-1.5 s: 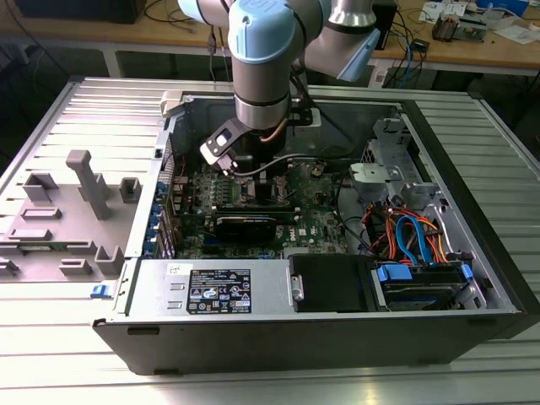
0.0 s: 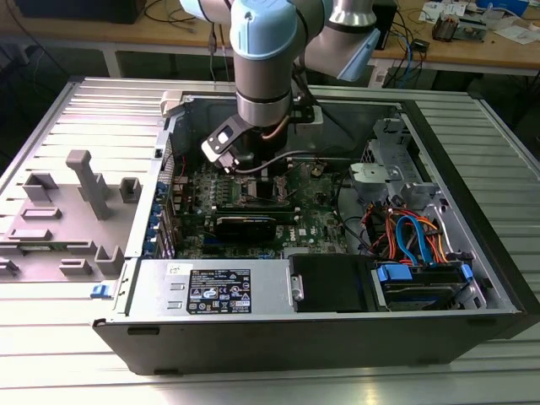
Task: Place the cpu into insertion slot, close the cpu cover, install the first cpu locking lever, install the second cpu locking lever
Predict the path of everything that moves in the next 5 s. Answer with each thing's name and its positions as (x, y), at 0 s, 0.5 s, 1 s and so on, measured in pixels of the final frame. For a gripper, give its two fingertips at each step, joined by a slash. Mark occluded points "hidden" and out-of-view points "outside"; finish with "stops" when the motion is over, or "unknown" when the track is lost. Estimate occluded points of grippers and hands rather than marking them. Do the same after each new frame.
gripper: (264, 199)/(264, 178) (264, 196)/(264, 175) (264, 190)/(264, 178) (264, 185)/(264, 183) (264, 184)/(264, 184) (264, 183)/(264, 183) (264, 183)/(264, 183) (264, 183)/(264, 182) (264, 180)/(264, 180) (264, 175)/(264, 174) (262, 174)/(262, 174)

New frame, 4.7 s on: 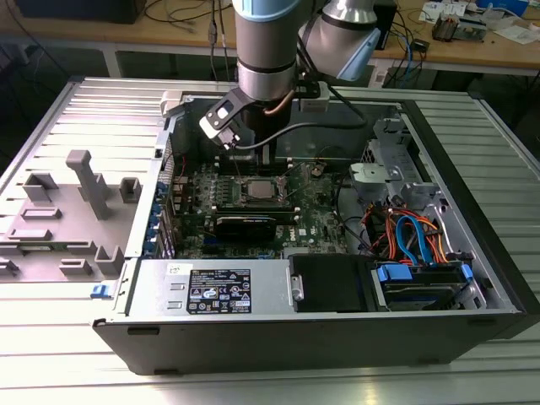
gripper: (264, 174)/(264, 174) (262, 173)/(262, 172) (262, 167)/(262, 167) (267, 166)/(267, 166) (278, 167)/(278, 167) (279, 166)/(279, 166) (285, 166)/(285, 166) stops

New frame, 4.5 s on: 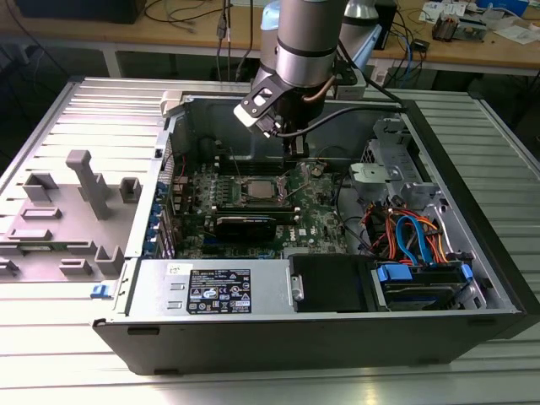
gripper: (288, 166)/(288, 166) (289, 166)/(289, 166) (296, 166)/(296, 166) (305, 167)/(305, 167) (318, 168)/(318, 168) (321, 172)/(321, 172) (319, 174)/(319, 174) stops

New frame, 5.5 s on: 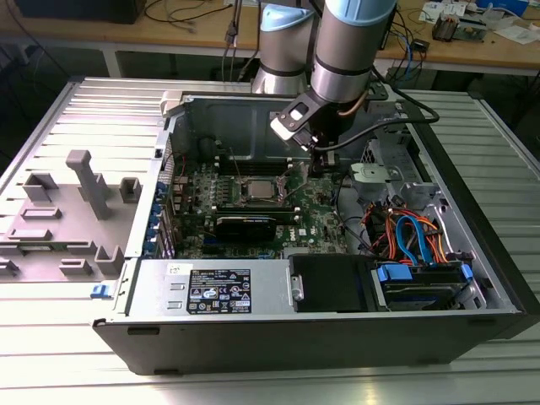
metal CPU cover frame: (294, 180) (293, 179) (291, 177) (290, 177) (289, 176) (289, 176) (282, 179) (275, 182) (269, 185) (262, 187) (262, 187)
gripper: (315, 175)/(315, 175) (311, 175)/(311, 175) (308, 174)/(308, 174) (306, 173)/(306, 173) (304, 173)/(304, 173) (304, 173)/(304, 173) (300, 173)/(300, 173) (291, 173)/(291, 173) (289, 173)/(289, 173) (286, 173)/(286, 172) (283, 173)/(283, 173)

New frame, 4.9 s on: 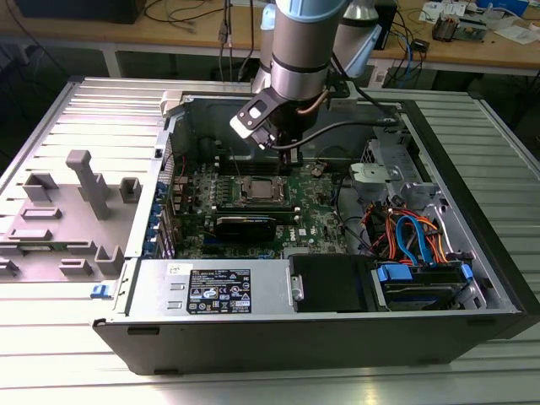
gripper: (284, 173)/(284, 173) (277, 175)/(277, 175) (271, 177)/(271, 176) (271, 177)/(271, 177) (271, 177)/(271, 177) (269, 177)/(269, 177) (264, 180)/(264, 180) (255, 184)/(255, 184) (250, 188)/(250, 188) stops

